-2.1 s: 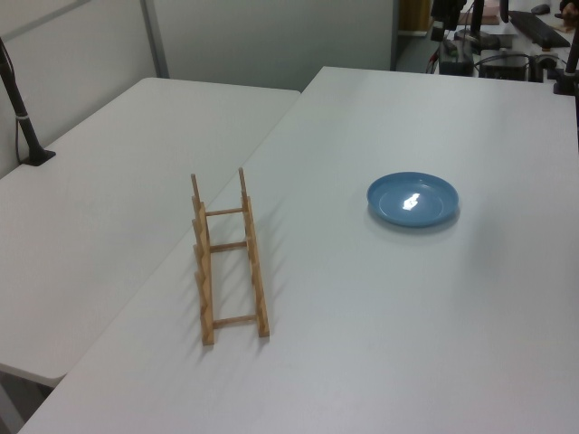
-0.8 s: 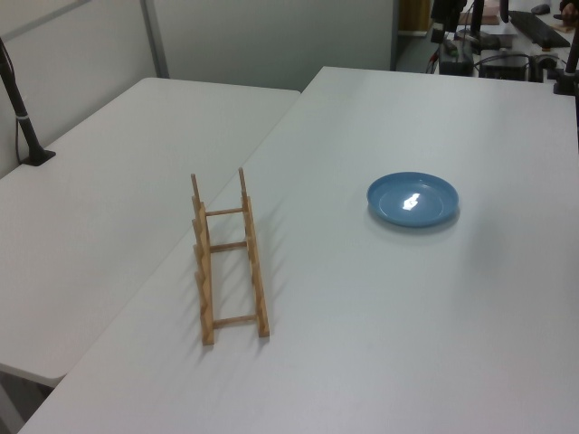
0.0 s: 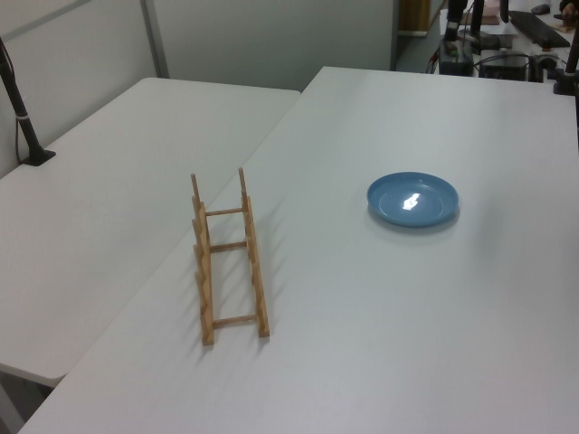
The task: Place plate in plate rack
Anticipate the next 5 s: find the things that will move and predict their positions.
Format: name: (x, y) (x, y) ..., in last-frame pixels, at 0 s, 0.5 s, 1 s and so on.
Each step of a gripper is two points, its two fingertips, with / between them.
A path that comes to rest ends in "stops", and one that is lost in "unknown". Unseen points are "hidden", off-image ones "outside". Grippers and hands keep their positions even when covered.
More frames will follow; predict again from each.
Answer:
blue plate: (413, 199) (413, 199) (413, 199) (413, 199) (413, 199) (405, 195) (391, 188) (379, 165) (358, 119) (318, 75) (287, 79)
gripper: (453, 30)/(450, 41) (457, 52)/(455, 64) (452, 108)/(442, 121) (434, 151)/(419, 164) (425, 172)/(415, 181) (417, 172)/(416, 173) (414, 167)/(413, 168) (407, 148)/(406, 149) (387, 103)/(386, 103) (354, 57)/(353, 57) (331, 64)/(330, 64)

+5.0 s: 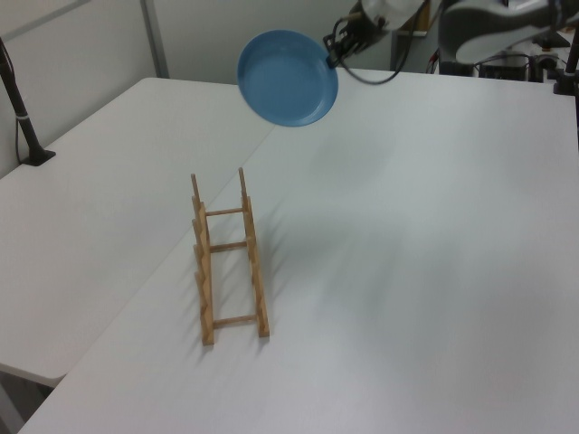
blue plate: (288, 79) (259, 91) (237, 96) (228, 103) (225, 122) (225, 137) (227, 132) (227, 147) (225, 153) (221, 146) (224, 137)
gripper: (332, 64)/(330, 64) (307, 80)/(306, 80) (286, 85)/(285, 86) (280, 95)/(279, 96) (277, 115)/(276, 115) (278, 128)/(276, 129) (280, 126)/(278, 127) (280, 144)/(278, 145) (277, 147)/(275, 147) (273, 142)/(271, 143) (278, 141)/(276, 141)

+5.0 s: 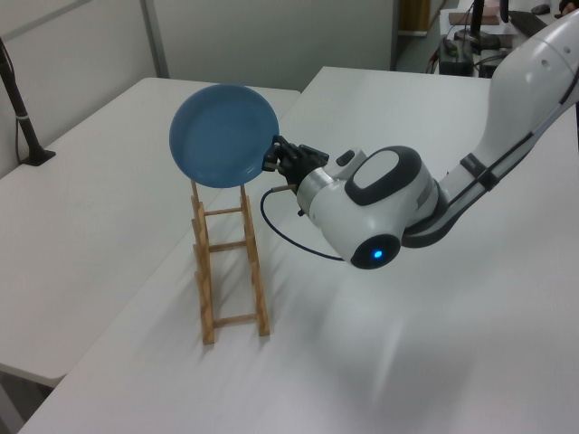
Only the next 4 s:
blue plate: (224, 137) (224, 139) (227, 151) (222, 174) (214, 177) stops
gripper: (278, 141)/(276, 141) (277, 147)/(275, 147) (278, 152)/(274, 151) (290, 156)/(263, 155) (295, 143)/(254, 139) (307, 97)/(264, 81) (339, 65)/(294, 54) (387, 56)/(341, 58) (428, 53)/(397, 68)

